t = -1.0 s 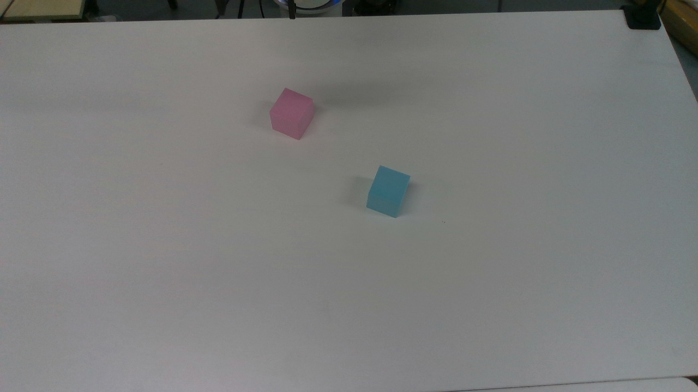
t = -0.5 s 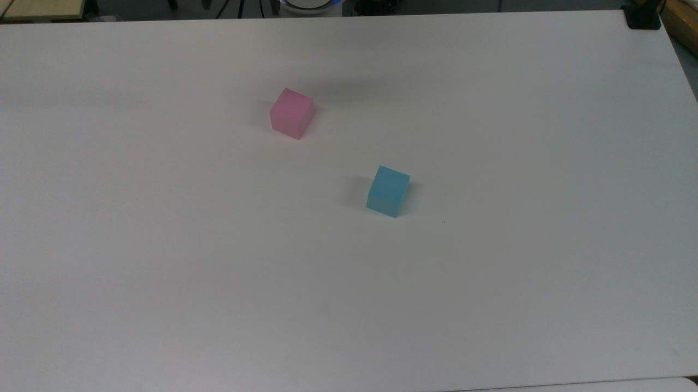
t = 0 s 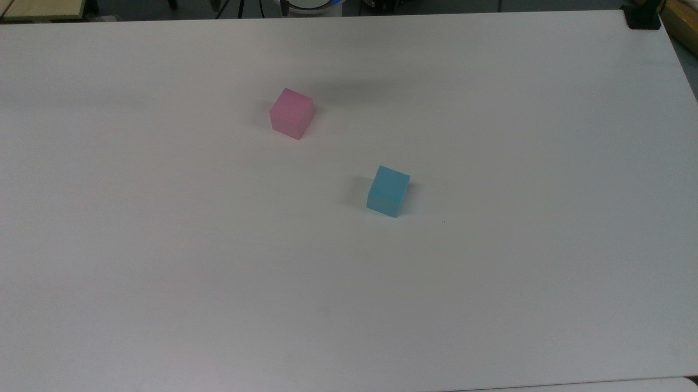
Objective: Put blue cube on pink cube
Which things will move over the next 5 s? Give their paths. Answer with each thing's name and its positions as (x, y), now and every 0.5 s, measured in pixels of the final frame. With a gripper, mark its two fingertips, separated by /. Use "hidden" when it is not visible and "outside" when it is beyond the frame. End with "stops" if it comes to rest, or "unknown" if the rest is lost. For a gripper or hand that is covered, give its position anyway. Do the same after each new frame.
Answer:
blue cube: (388, 192) (388, 192) (388, 192) (388, 192) (388, 192) (388, 192) (388, 192) (388, 193) (387, 182) (382, 118) (342, 66)
black robot gripper: (285, 15)/(356, 16) (291, 21)/(359, 27) (330, 73)/(394, 88) (350, 124)/(408, 144) (353, 157)/(404, 178) (361, 171)/(411, 192) (362, 182)/(410, 201) (367, 190)/(404, 206) (368, 181)/(402, 195) (361, 118)/(402, 130) (320, 66)/(362, 79)

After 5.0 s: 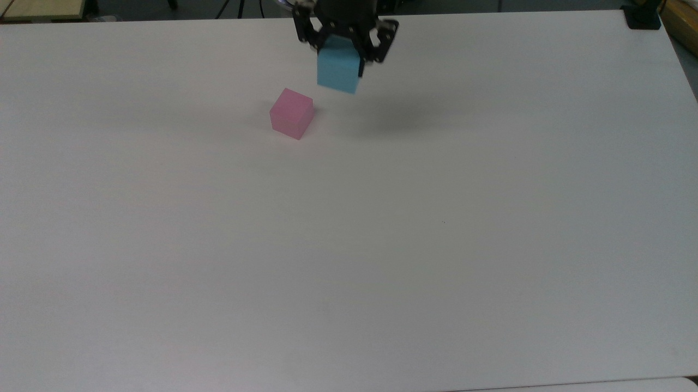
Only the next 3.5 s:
blue cube: (340, 64) (314, 10) (276, 33) (282, 66) (286, 89) (286, 97) stops
black robot gripper: (318, 64)/(360, 77) (292, 8)/(334, 21) (256, 29)/(294, 45) (263, 64)/(297, 79) (266, 86)/(299, 102) (266, 92)/(301, 109) (263, 91)/(306, 110) (250, 51)/(300, 73)

